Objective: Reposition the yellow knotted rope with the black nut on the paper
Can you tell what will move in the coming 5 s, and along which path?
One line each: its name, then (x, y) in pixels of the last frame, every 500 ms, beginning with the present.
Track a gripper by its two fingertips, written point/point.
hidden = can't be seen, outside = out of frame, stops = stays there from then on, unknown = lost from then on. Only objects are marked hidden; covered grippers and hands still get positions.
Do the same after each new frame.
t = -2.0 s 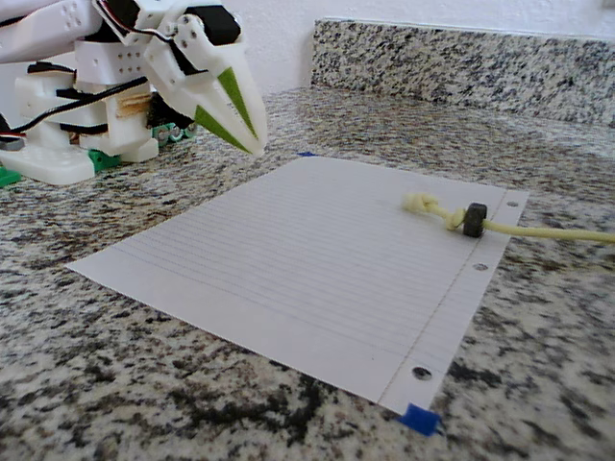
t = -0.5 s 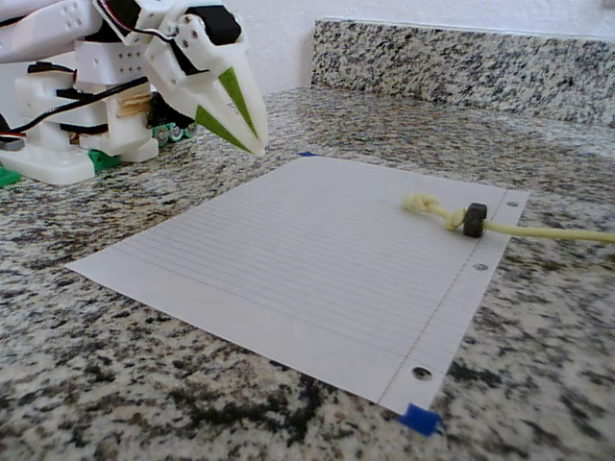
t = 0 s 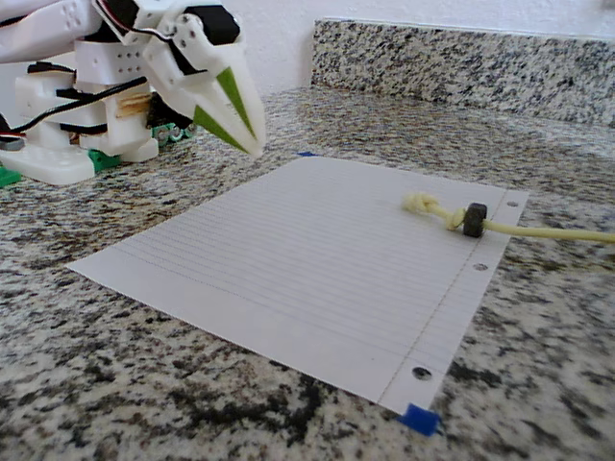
yellow knotted rope: (500, 225) (500, 225) (500, 225) (500, 225) (500, 225) (500, 225) (500, 225) (505, 219) (519, 191) (534, 163) (360, 160)
black hex nut: (475, 220) (475, 220) (475, 220) (475, 220) (475, 220) (475, 220) (475, 220) (483, 220) (525, 223) (567, 225) (383, 173)
white and green gripper: (255, 158)/(261, 154) (261, 86)/(268, 83) (318, 117)/(331, 110) (367, 146)/(384, 136) (384, 169)/(402, 159) (401, 193)/(421, 182) (416, 213)/(436, 201) (421, 211)/(442, 197) (440, 165)/(464, 152) (459, 119)/(487, 107) outside

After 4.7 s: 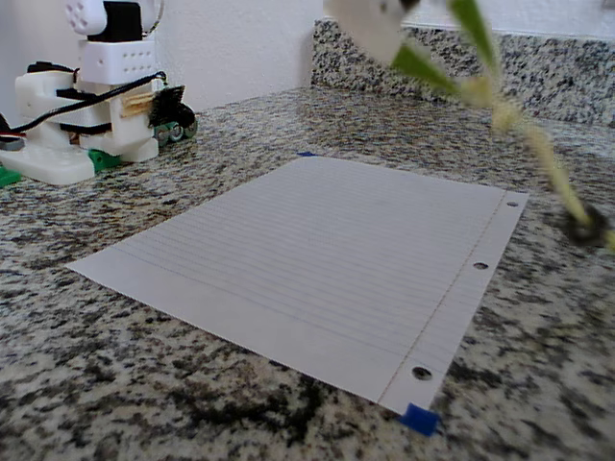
yellow knotted rope: (540, 152) (241, 165) (204, 179) (233, 193) (261, 207) (272, 215) (282, 223) stops
black hex nut: (583, 226) (250, 138) (202, 157) (225, 203) (248, 248) (265, 242) (282, 236) stops
white and green gripper: (466, 101)/(496, 89) outside outside outside (290, 98)/(306, 81) (298, 108)/(324, 78) (305, 117)/(343, 75) (273, 116)/(317, 83) (251, 149)/(294, 131) (242, 207)/(280, 203) (237, 254)/(271, 262)

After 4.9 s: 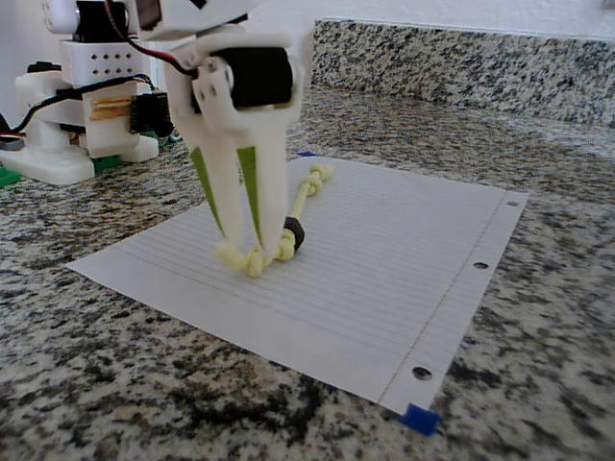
yellow knotted rope: (284, 225) (285, 225) (285, 226) (283, 225) (277, 218) (259, 185) (231, 158) (164, 158) (146, 150) (204, 127) (262, 105)
black hex nut: (285, 234) (285, 234) (285, 234) (284, 236) (279, 230) (257, 194) (226, 173) (160, 209) (144, 215) (204, 173) (263, 132)
white and green gripper: (235, 254)/(269, 261) (244, 256)/(277, 265) (252, 259)/(285, 268) (248, 261)/(276, 270) (245, 263)/(269, 271) outside outside outside outside outside outside

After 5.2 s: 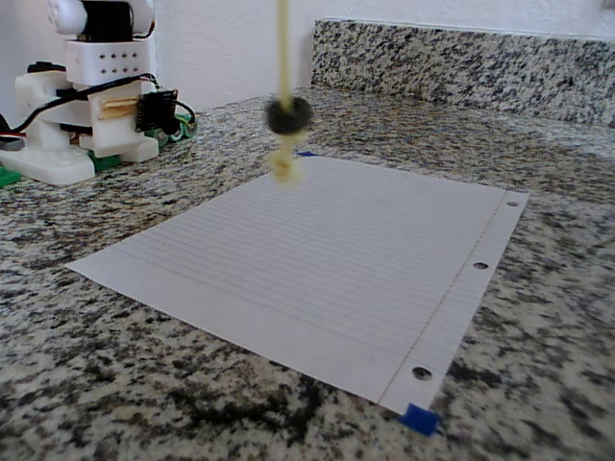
yellow knotted rope: (285, 96) (205, 122) (125, 149) (231, 128) (203, 132) (140, 148) (158, 157) (245, 137) (305, 129) (297, 150) (292, 180)
black hex nut: (287, 115) (205, 157) (123, 199) (229, 185) (201, 204) (132, 240) (137, 270) (238, 227) (303, 201) (280, 226) (266, 241)
white and green gripper: outside outside outside outside outside outside (217, 65)/(234, 56) outside outside outside (332, 85)/(340, 74)

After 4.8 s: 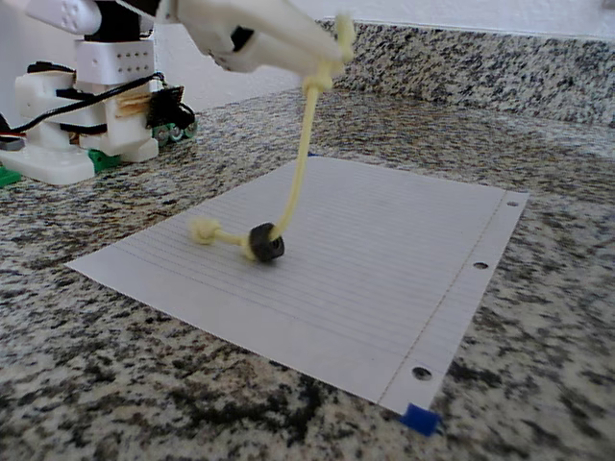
yellow knotted rope: (293, 163) (290, 204) (288, 229) (288, 229) (288, 229) (287, 229) (286, 230) (284, 230) (284, 230) (284, 232) (282, 236)
white and green gripper: (332, 74)/(342, 61) (331, 100)/(336, 93) (310, 131)/(313, 126) (258, 166)/(265, 162) (206, 202)/(216, 197) (184, 213)/(194, 208) (169, 218)/(179, 213) (159, 224)/(169, 219) (165, 235)/(177, 231) (174, 223)/(187, 219) (185, 195)/(197, 191)

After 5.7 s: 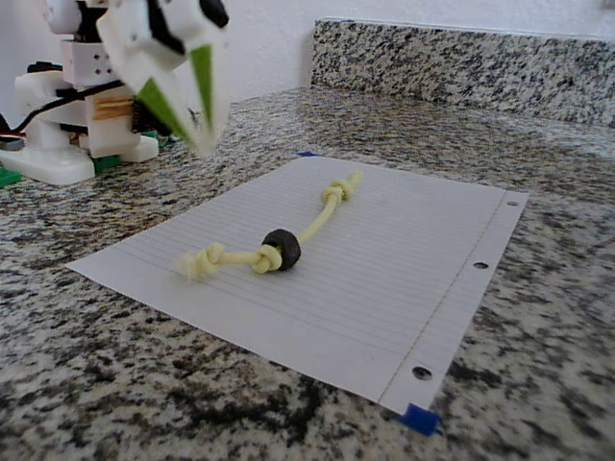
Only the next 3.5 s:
white and green gripper: (199, 157)/(211, 153) (220, 158)/(230, 154) (241, 158)/(248, 155) stops

